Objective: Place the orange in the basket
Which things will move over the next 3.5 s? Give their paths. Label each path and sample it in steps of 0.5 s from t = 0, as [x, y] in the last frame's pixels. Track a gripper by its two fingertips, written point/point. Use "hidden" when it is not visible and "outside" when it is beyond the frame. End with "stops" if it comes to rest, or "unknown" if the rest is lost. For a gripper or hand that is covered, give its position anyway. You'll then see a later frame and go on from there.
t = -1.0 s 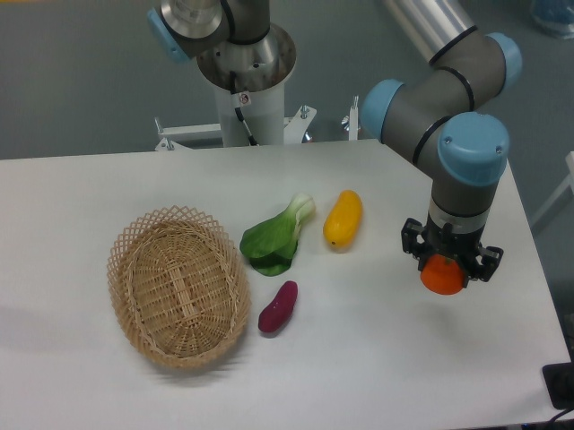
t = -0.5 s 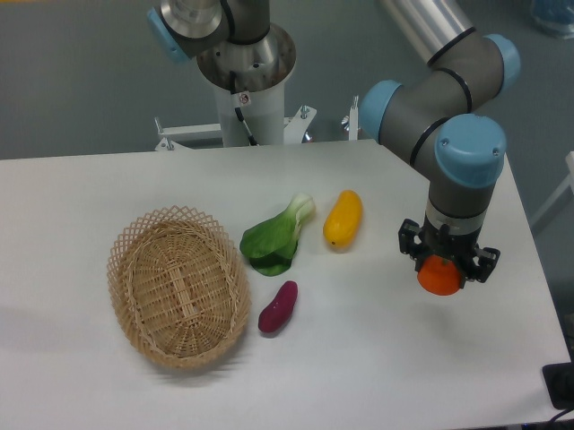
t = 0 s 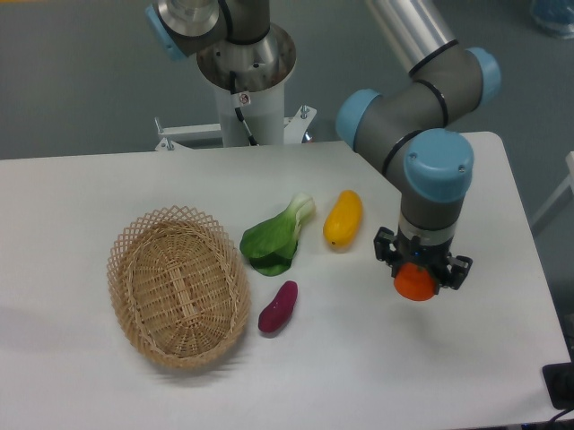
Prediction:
orange: [416, 280] [359, 289] [283, 299] [203, 291] [174, 292] [177, 300] stops
gripper: [438, 288]/[402, 274] [381, 297]/[347, 282] [300, 309]/[268, 295] [217, 297]/[191, 279] [183, 298]/[154, 272] [182, 287]/[150, 258] [305, 274]/[262, 254] [392, 254]/[344, 237]

